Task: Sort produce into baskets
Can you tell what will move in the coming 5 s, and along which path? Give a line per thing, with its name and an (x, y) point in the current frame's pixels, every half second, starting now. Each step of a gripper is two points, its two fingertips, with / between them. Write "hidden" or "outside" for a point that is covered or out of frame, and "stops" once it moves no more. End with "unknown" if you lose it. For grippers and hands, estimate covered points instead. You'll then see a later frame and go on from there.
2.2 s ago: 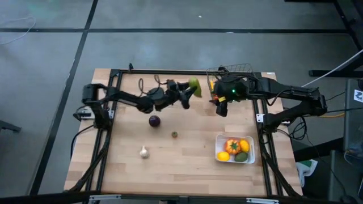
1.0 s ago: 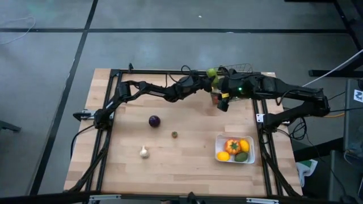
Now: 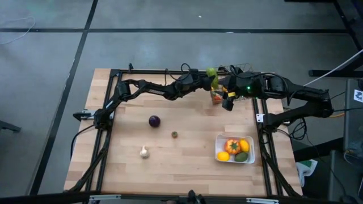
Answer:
light green gourd: (213, 78) (215, 87) (214, 88) (214, 88) (214, 88) hidden (214, 88) stops
robot's left gripper: (211, 75)/(215, 76) (211, 75)/(216, 76) (214, 79)/(217, 78) (214, 74)/(214, 76) (190, 68)/(193, 74) (162, 91)/(164, 99) (147, 97)/(151, 107) (149, 113)/(153, 122) (150, 116)/(154, 124) stops
robot's right gripper: (215, 91)/(218, 84) (215, 91)/(218, 84) (218, 93)/(221, 86) (218, 96)/(220, 89) (217, 100)/(219, 92) (197, 113)/(197, 106) (181, 132)/(181, 124) (175, 137)/(174, 130) stops

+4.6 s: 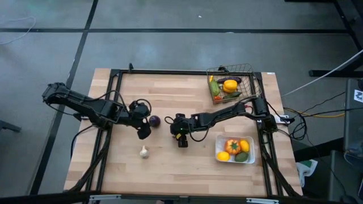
robot's left gripper: (151, 116)/(154, 124) (151, 116)/(155, 124) (151, 116)/(155, 124) (151, 116)/(155, 124) (151, 116)/(155, 124) (151, 116)/(155, 124) (151, 117)/(154, 126) (148, 132)/(150, 140) (144, 147)/(145, 156) (143, 150)/(145, 159) (143, 150)/(146, 159)
robot's right gripper: (173, 137)/(173, 130) (176, 135)/(176, 128) (176, 133)/(176, 129) (194, 134)/(193, 129) (220, 143)/(219, 137) (225, 150)/(223, 144) (226, 152)/(222, 142) stops

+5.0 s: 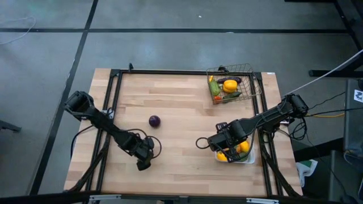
white garlic bulb: hidden hidden hidden (185, 143) (187, 142) (187, 142) (188, 142) (199, 125) (212, 100) hidden (222, 93)
robot's left gripper: (143, 150)/(146, 159) (145, 152)/(147, 158) (169, 149)/(171, 155) (189, 142)/(189, 148) (191, 142)/(190, 148) (191, 142)/(190, 148) (191, 141)/(190, 149) (190, 139)/(190, 148) (189, 132)/(190, 141) stops
robot's right gripper: (225, 152)/(222, 141) (224, 151)/(221, 139) (204, 145)/(201, 134) (193, 145)/(190, 134) (193, 143)/(190, 136) (192, 141)/(191, 138) (192, 141)/(191, 139) (202, 127)/(202, 125) (221, 100)/(221, 99) (231, 89)/(231, 88) (233, 90)/(234, 87)

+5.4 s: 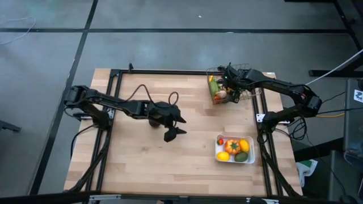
robot's left gripper: (187, 124)/(187, 133) (164, 116)/(166, 125) (158, 115)/(160, 124) (157, 114)/(160, 123) (157, 114)/(160, 123) (157, 114)/(160, 123) (157, 114)/(160, 123) (157, 114)/(160, 123) (154, 114)/(157, 123) (149, 112)/(153, 120) (147, 114)/(154, 122)
robot's right gripper: (233, 92)/(236, 83) (228, 90)/(232, 81) (230, 97)/(234, 88) (225, 105)/(226, 98) (222, 111)/(223, 102) (222, 113)/(224, 104) stops

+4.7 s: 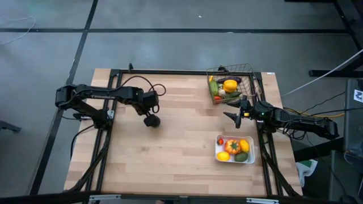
round purple vegetable: (154, 121) (154, 121) (154, 121) (155, 121) (166, 115) (181, 106) (203, 93) (217, 84) (221, 85) (230, 88) (240, 91)
robot's left gripper: (147, 113)/(153, 122) (151, 113)/(159, 120) (149, 117)/(157, 124) (153, 117)/(160, 125) (157, 117)/(163, 122) (177, 104)/(182, 108) (203, 89)/(208, 94) (217, 81)/(222, 86) (216, 82)/(221, 87) (216, 80)/(221, 86) (214, 77)/(221, 86)

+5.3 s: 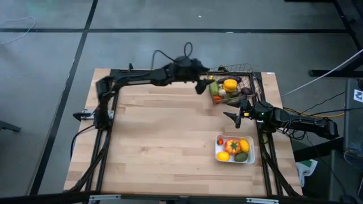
robot's left gripper: (210, 71)/(215, 81) (180, 77)/(182, 89) (155, 93)/(156, 104) (146, 96)/(147, 107) (143, 99)/(145, 109) stops

